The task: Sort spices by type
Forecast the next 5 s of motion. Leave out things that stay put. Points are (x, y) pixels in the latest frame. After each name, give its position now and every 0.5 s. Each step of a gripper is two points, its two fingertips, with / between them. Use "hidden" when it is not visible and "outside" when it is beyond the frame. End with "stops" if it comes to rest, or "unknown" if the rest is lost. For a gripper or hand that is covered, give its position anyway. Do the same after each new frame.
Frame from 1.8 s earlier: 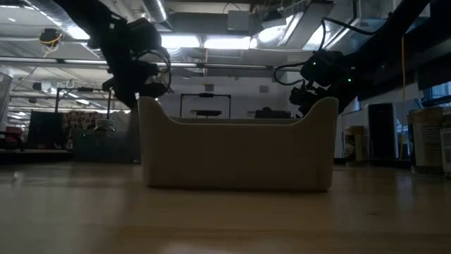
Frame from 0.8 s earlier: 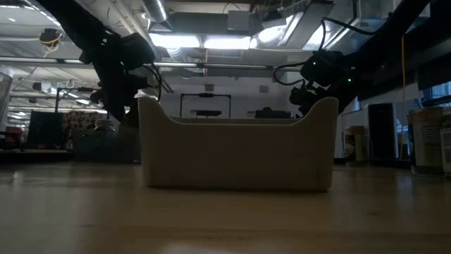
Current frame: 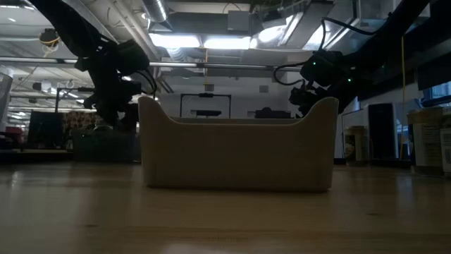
robot's left gripper: (122, 129)/(133, 133) (128, 122)/(140, 126) (145, 102)/(155, 106) (183, 88)/(192, 87) (220, 78)/(226, 78) (224, 65)/(227, 68) (222, 71)/(224, 75) stops
robot's right gripper: (284, 147)/(289, 149) (284, 147)/(289, 149) (284, 147)/(289, 149) (284, 147)/(289, 149) (279, 141)/(285, 144) (279, 104)/(286, 107) (316, 85)/(328, 83) (340, 114)/(355, 110) (342, 126)/(358, 120) (346, 134)/(362, 127) (345, 136)/(361, 130)

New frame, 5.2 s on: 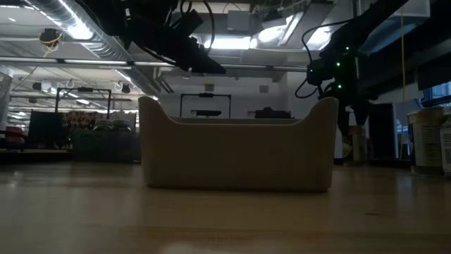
tan-lidded spice jar with dark label: (354, 145) (348, 145) (347, 145) (346, 145) (345, 145) (330, 138) (305, 115) (283, 95) (275, 74) (264, 57) (245, 51)
robot's left gripper: (222, 69)/(225, 73) (222, 69)/(225, 73) (222, 69)/(225, 73) (222, 69)/(225, 72) (222, 69)/(225, 72) (222, 69)/(225, 72) (222, 70)/(225, 73) (220, 75)/(223, 77) (215, 69)/(217, 70) (205, 73)/(205, 72) (196, 77)/(193, 76)
robot's right gripper: (343, 136)/(359, 131) (336, 137)/(352, 136) (335, 136)/(351, 136) (334, 144)/(350, 144) (336, 144)/(350, 144) (324, 140)/(334, 140) (296, 117)/(303, 119) (277, 93)/(281, 98) (276, 66)/(274, 78) (266, 39)/(262, 58) (243, 32)/(238, 54)

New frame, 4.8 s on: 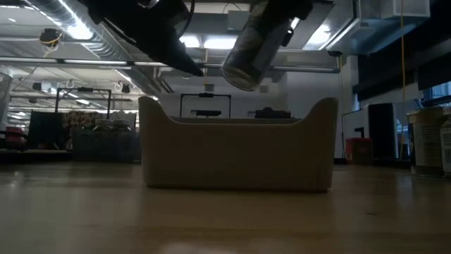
tan-lidded spice jar with dark label: (256, 47) (228, 56) (217, 80) (216, 110) (215, 127) (215, 132) stops
robot's left gripper: (201, 75)/(199, 75) (183, 70)/(180, 69) (174, 62)/(171, 59) (172, 66)/(169, 63) (168, 73)/(165, 70) (167, 72)/(163, 69) (166, 71)/(160, 67) (166, 69)/(160, 66) (172, 59)/(165, 58) stops
robot's right gripper: (255, 33)/(251, 55) (228, 44)/(226, 65) (215, 69)/(216, 88) (211, 107)/(213, 118) (207, 124)/(212, 133) (240, 82)/(238, 99) (281, 45)/(279, 63) (344, 64)/(349, 74) (390, 83)/(408, 83) (387, 82)/(406, 83) (407, 94)/(431, 91)

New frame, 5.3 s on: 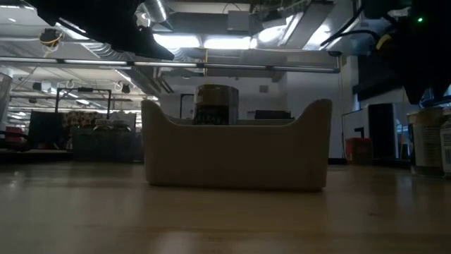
tan-lidded spice jar with white label: (429, 141) (431, 141) (432, 141) (425, 141) (413, 141) (411, 141) (409, 141) (397, 133) (352, 107) (300, 76) (272, 38)
robot's right gripper: (416, 105)/(441, 99) (407, 105)/(431, 102) (421, 122)/(446, 115) (407, 121)/(433, 121) (393, 120)/(419, 122) (400, 139)/(423, 134) (400, 145)/(418, 140) (393, 139)/(408, 136) (343, 99)/(357, 106) (292, 66)/(304, 84) (269, 17)/(276, 49)

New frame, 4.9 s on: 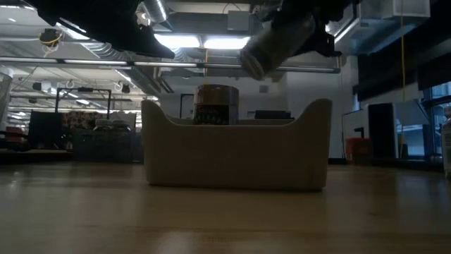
tan-lidded spice jar with white label: (278, 45) (250, 10) (269, 42) (276, 82) (275, 115) (271, 126) (264, 133) stops
robot's right gripper: (272, 27)/(279, 56) outside/(255, 20) (266, 30)/(271, 55) (272, 77)/(277, 91) (271, 114)/(276, 118) (266, 127)/(271, 128) (267, 130)/(270, 130) (280, 88)/(280, 94) (300, 72)/(302, 77) (329, 98)/(335, 95) (342, 104)/(341, 97)

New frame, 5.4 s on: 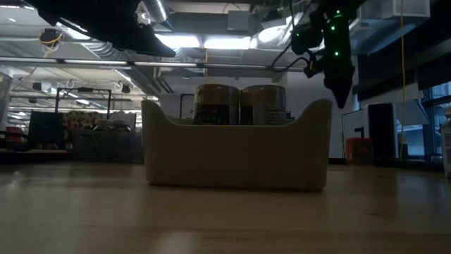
red spice tin: (359, 151) (359, 151) (359, 151) (359, 151) (359, 151) (359, 151) (362, 151) (358, 151) (340, 147) (323, 144) (325, 144)
robot's left gripper: (174, 55)/(168, 54) (174, 56)/(167, 55) (178, 47)/(172, 46) (178, 47)/(172, 45) (178, 47)/(172, 45) (178, 46)/(173, 44) (178, 46)/(173, 44) (178, 46)/(173, 44) (178, 45)/(173, 44) (180, 52)/(175, 50) (185, 55)/(180, 55)
robot's right gripper: (341, 109)/(344, 101) (355, 125)/(350, 116) (357, 132)/(350, 123) (354, 134)/(349, 125) (361, 138)/(353, 128) (354, 142)/(348, 131) (364, 151)/(354, 141) (364, 150)/(359, 143) (331, 143)/(328, 136) (313, 141)/(306, 132) (330, 141)/(318, 134)

